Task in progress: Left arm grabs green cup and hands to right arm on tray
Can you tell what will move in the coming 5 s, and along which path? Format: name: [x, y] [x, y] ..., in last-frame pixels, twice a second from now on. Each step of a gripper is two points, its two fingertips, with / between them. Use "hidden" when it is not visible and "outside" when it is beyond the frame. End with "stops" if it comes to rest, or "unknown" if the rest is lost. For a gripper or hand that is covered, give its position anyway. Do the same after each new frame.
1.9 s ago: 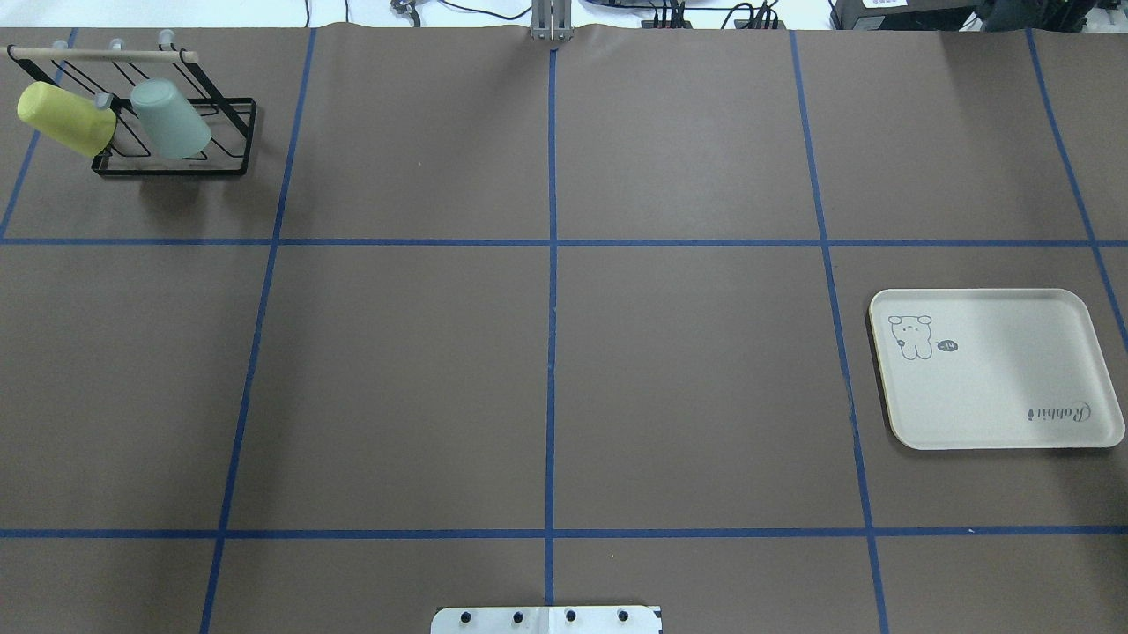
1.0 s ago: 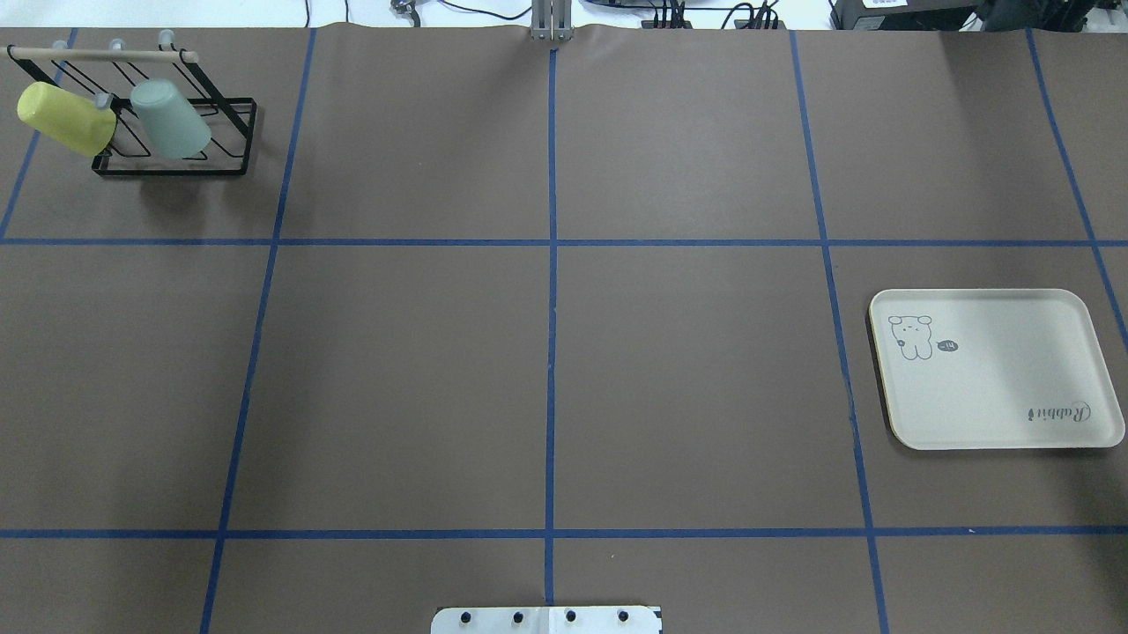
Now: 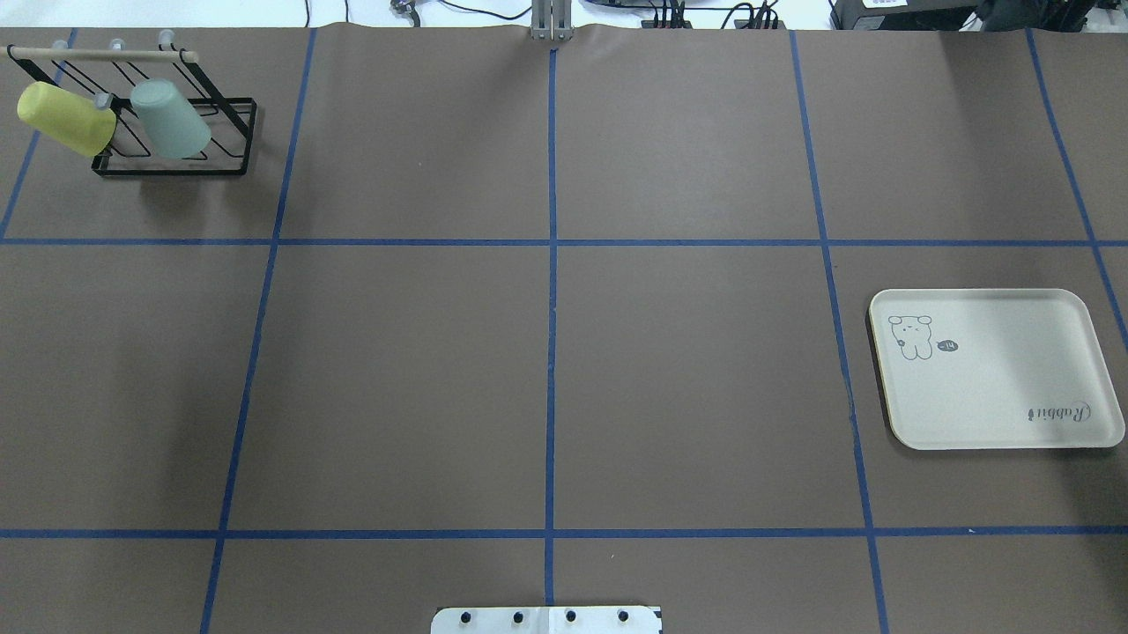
pale green cup: [171, 120] [171, 120] [171, 120] [171, 120] [171, 120] [171, 120] [171, 120] [170, 118] [141, 89] [127, 63] [148, 59]
robot's left gripper: outside outside/[30, 86] [79, 79]/[146, 94] [117, 82]/[181, 97] [128, 96]/[191, 111] [126, 98]/[189, 114] [126, 95]/[186, 110] [137, 94]/[181, 105] [106, 54]/[153, 65] [43, 28]/[92, 39] [54, 21]/[105, 24]
robot's right gripper: outside [1028, 187]/[1087, 165] [910, 189]/[969, 174] [879, 192]/[937, 179] [878, 193]/[937, 179] [878, 193]/[937, 179] [878, 192]/[936, 179] [876, 191]/[935, 178] [876, 190]/[934, 176] [875, 189]/[933, 176] [847, 184]/[903, 177]

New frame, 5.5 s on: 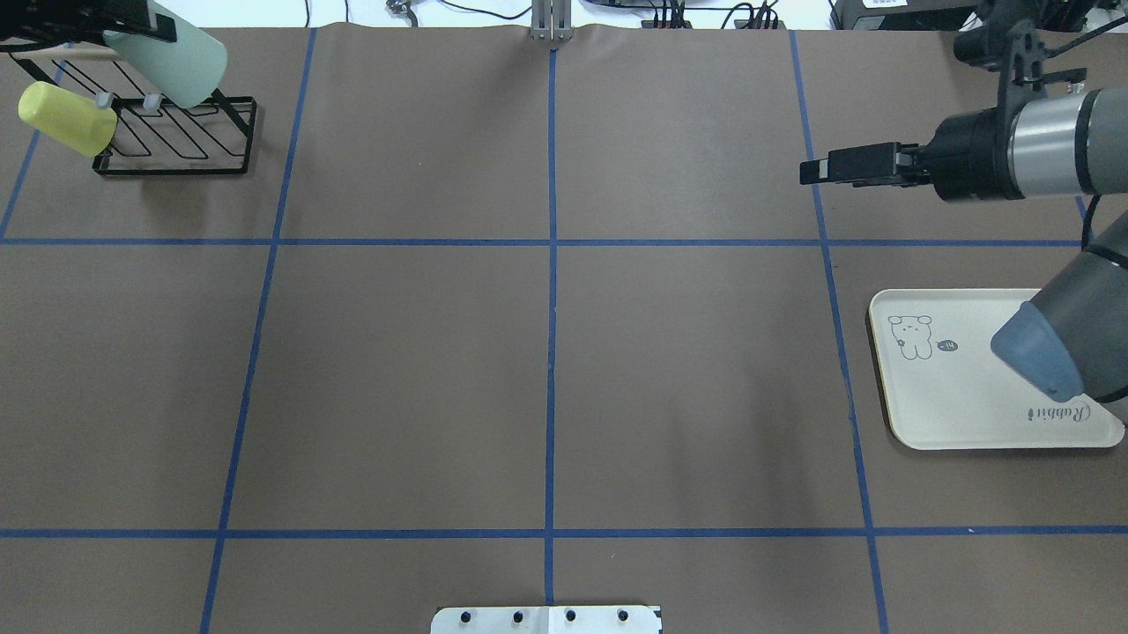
pale green cup: [169, 55] [261, 87] [352, 120] [429, 166] [468, 220] [485, 240] [493, 241] [502, 240] [514, 233] [527, 226] [549, 214]
robot's left gripper: [147, 43]/[191, 34] [254, 83]/[282, 58] [325, 119]/[339, 79] [400, 166]/[416, 127] [437, 222]/[456, 188] [461, 239]/[480, 203] [466, 239]/[486, 203] [465, 242]/[486, 206] [466, 241]/[487, 205] [447, 252]/[472, 203] [440, 245]/[467, 195]
robot's right gripper: [786, 176]/[832, 180] [685, 227]/[709, 237] [582, 276]/[586, 286] [555, 246]/[548, 263] [552, 203]/[544, 227] [549, 198]/[543, 223] [549, 196]/[541, 221] [541, 194]/[535, 215] [526, 195]/[526, 200] [532, 198]/[532, 201] [571, 193]/[571, 195]

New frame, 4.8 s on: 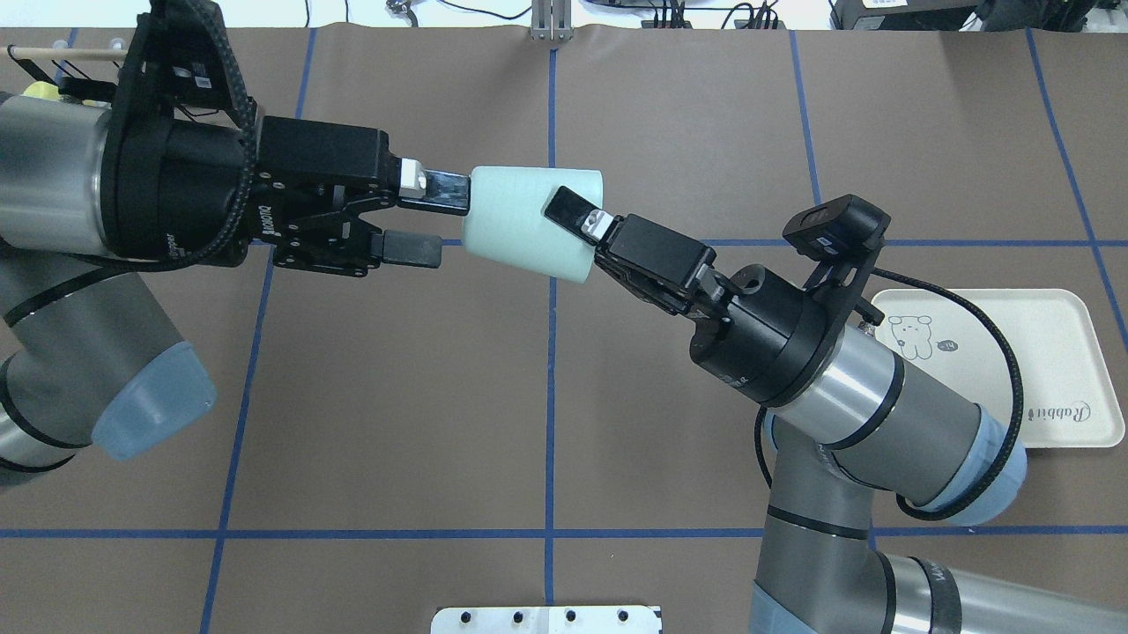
pale green cup: [534, 222] [571, 201] [621, 189] [754, 192] [879, 232] [945, 261] [1011, 293] [1039, 307] [1040, 310] [1028, 310] [1013, 318]
robot's left gripper: [443, 247]/[469, 197] [430, 246]/[459, 203] [393, 245]/[431, 219] [309, 216]/[365, 211] [157, 193]/[220, 208] outside/[9, 195] outside outside outside stops
robot's right gripper: [550, 196]/[550, 198] [581, 181]/[582, 183] [601, 166]/[605, 168] [727, 159]/[731, 161] [843, 209]/[848, 210] [932, 272]/[937, 271] [988, 300]/[993, 300] [1014, 309]/[1019, 308] [1010, 308]/[1015, 308] [1000, 306]/[1005, 306] [984, 313]/[988, 313]

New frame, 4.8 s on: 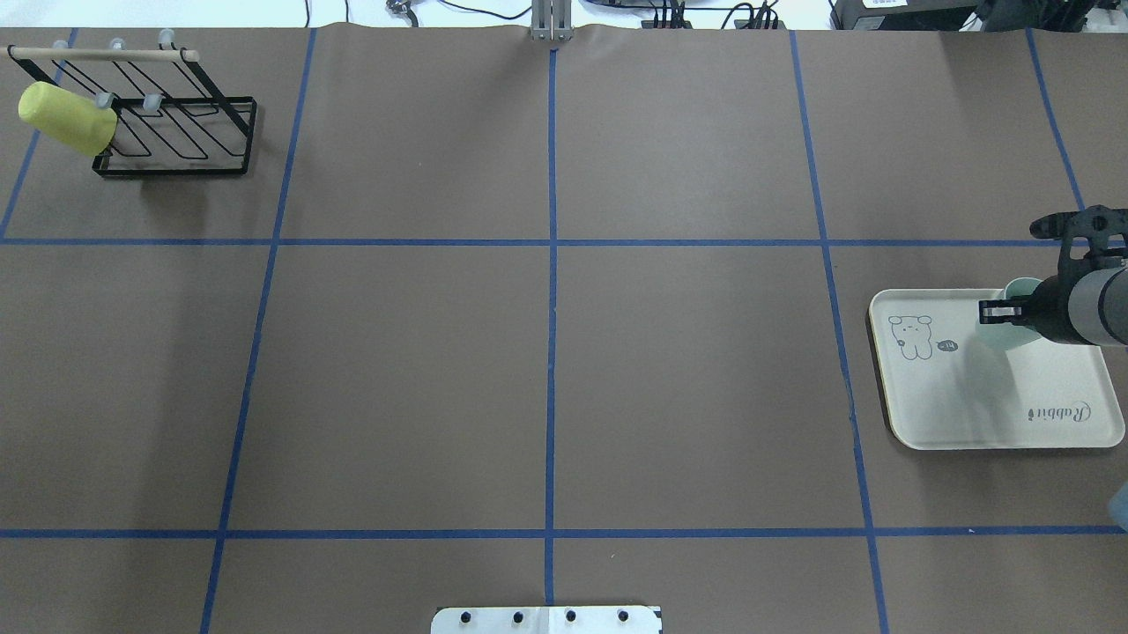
pale green cup: [1019, 313] [1005, 325] stops
robot's right gripper: [990, 311]/[994, 310] [979, 317]/[983, 316] [955, 315]/[1002, 311] [1029, 285]/[1102, 273] outside outside outside outside outside outside outside

